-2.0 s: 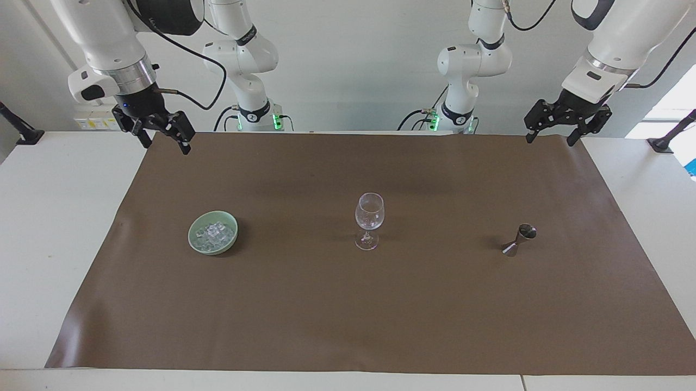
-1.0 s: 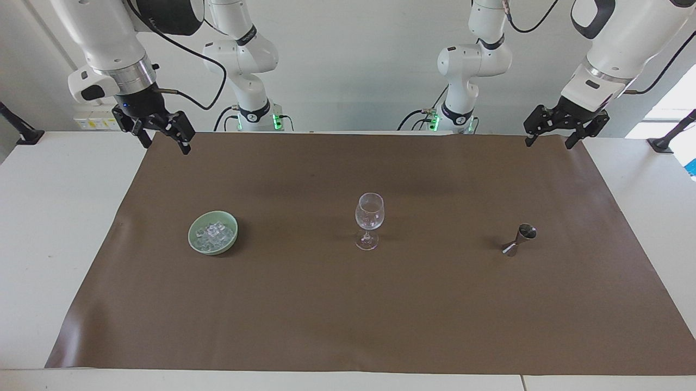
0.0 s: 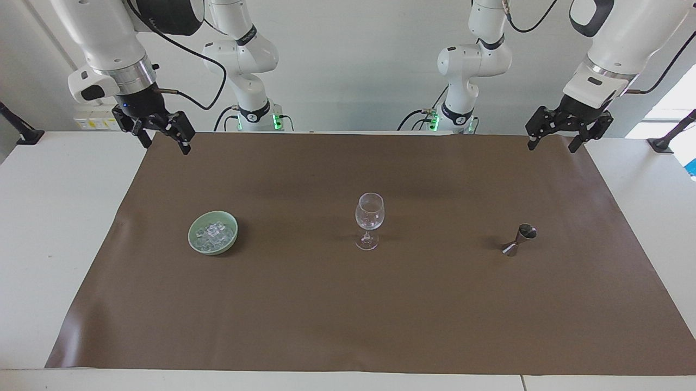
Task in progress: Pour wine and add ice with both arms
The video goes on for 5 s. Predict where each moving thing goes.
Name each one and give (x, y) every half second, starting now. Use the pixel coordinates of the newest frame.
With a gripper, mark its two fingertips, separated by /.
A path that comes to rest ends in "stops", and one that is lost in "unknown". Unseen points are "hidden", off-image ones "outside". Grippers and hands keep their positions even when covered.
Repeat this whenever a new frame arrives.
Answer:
robot's left gripper: (533, 148)/(571, 149) (537, 145)/(576, 146) (543, 141)/(583, 143) (545, 167)/(585, 168) (548, 207)/(586, 208) (545, 230)/(583, 230) (556, 247)/(589, 244) (566, 256)/(587, 245) (570, 261)/(577, 242) (564, 263)/(561, 238) (550, 259)/(543, 233)

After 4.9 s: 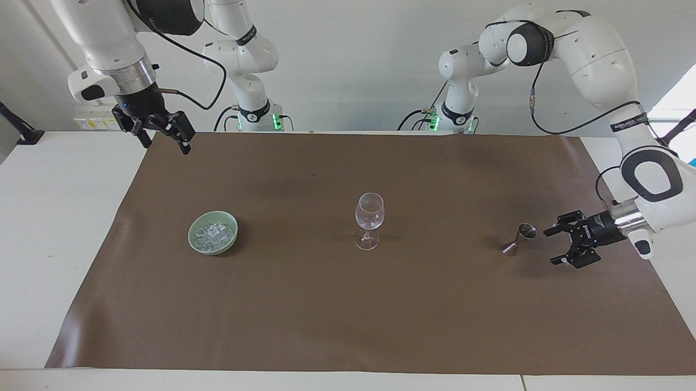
robot's left gripper: (553, 261)/(547, 235) (543, 256)/(532, 230) (535, 253)/(520, 228) (536, 251)/(519, 226) (535, 251)/(516, 226) (532, 251)/(513, 227) (526, 251)/(508, 228) (524, 251)/(506, 229) (521, 250)/(507, 234) (519, 248)/(512, 240) (520, 247)/(515, 242)

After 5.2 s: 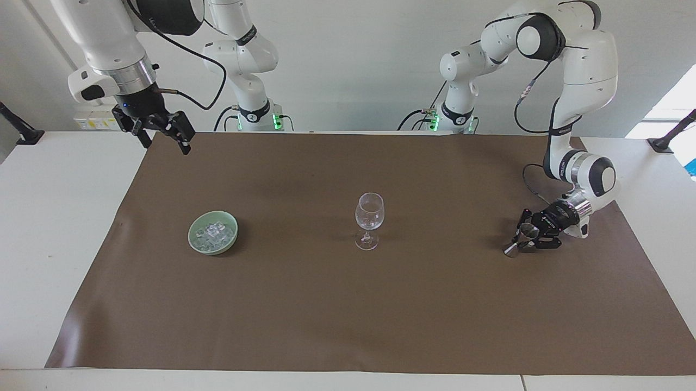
metal jigger: (521, 240) (522, 236) (514, 227) (502, 222) (486, 217) (467, 214) (451, 214) (428, 212) (414, 211) (407, 212) (400, 215)
robot's left gripper: (521, 247)/(515, 242) (523, 246)/(518, 240) (515, 239)/(509, 232) (502, 233)/(497, 226) (486, 229)/(481, 222) (464, 226)/(459, 219) (443, 225)/(438, 218) (424, 221)/(419, 215) (412, 220)/(408, 215) (403, 221)/(400, 217) (400, 223)/(398, 220)

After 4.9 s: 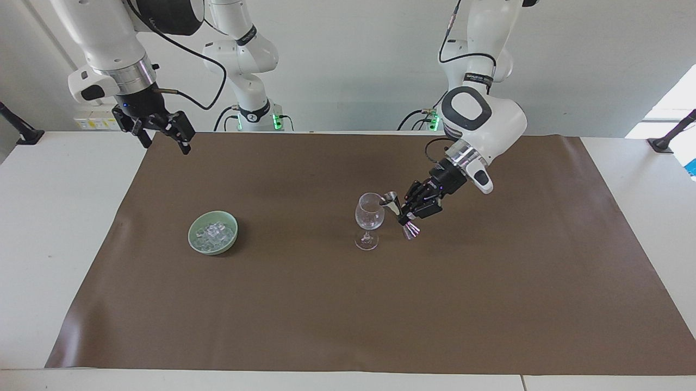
metal jigger: (400, 214) (400, 216) (400, 218) (399, 220) (399, 220) (398, 219) (395, 217) (393, 215) (392, 215) (388, 212) (386, 207)
robot's left gripper: (402, 223)/(399, 219) (403, 226)/(401, 223) (402, 226)/(401, 224) (401, 226)/(401, 225) (402, 227)/(402, 226) (401, 226)/(402, 226) (396, 223)/(398, 223) (394, 221)/(397, 222) (393, 220)/(396, 222) (389, 218)/(392, 220) (385, 212)/(389, 214)

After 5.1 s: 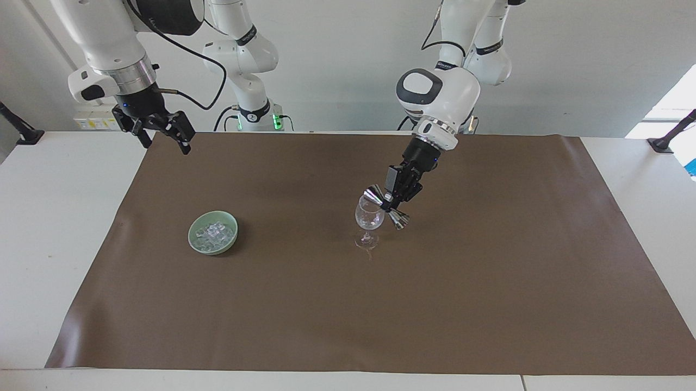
metal jigger: (386, 206) (406, 213) (434, 218) (467, 223) (476, 223) (519, 230) (534, 238) (541, 241) (536, 240) (531, 241) (527, 240)
robot's left gripper: (386, 211)/(389, 213) (407, 218)/(409, 220) (434, 224)/(433, 223) (471, 230)/(466, 227) (502, 233)/(495, 228) (525, 241)/(518, 235) (541, 251)/(535, 245) (544, 252)/(538, 247) (535, 250)/(529, 245) (532, 249)/(526, 244) (527, 247)/(521, 242)
robot's right gripper: (149, 145)/(185, 151) (149, 145)/(185, 151) (149, 145)/(185, 151) (151, 144)/(187, 150) (151, 147)/(188, 152) (158, 151)/(193, 156) (165, 168)/(201, 169) (175, 191)/(210, 190) (186, 213)/(219, 211) (193, 231)/(225, 229) (198, 231)/(225, 230)

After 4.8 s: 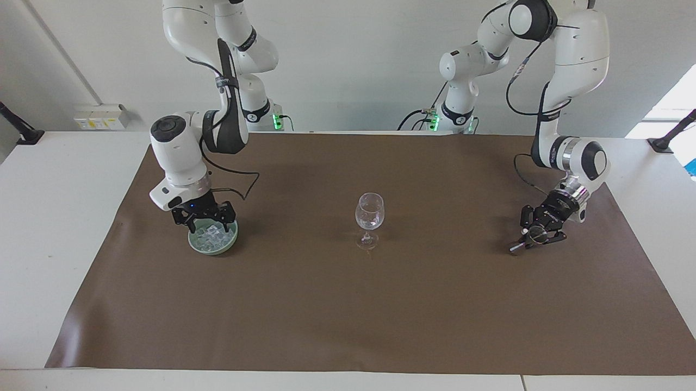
clear ice cube: (213, 230) (213, 230) (213, 230) (213, 230) (209, 227) (205, 218) (213, 192) (262, 181) (325, 181) (357, 185) (367, 193)
robot's left gripper: (529, 248)/(523, 243) (528, 247)/(521, 242) (539, 250)/(518, 233) (549, 242)/(524, 221) (562, 237)/(540, 217) (581, 230)/(566, 211) (590, 216)/(589, 200) (567, 193)/(589, 185) (567, 154)/(603, 153) (563, 119)/(602, 121) (545, 124)/(583, 126)
robot's right gripper: (194, 231)/(226, 230) (203, 231)/(223, 231) (207, 232)/(219, 232) (208, 232)/(219, 232) (203, 228)/(213, 228) (194, 210)/(205, 211) (216, 187)/(228, 188) (276, 181)/(287, 183) (321, 182)/(332, 183) (357, 189)/(368, 190) (368, 197)/(378, 198)

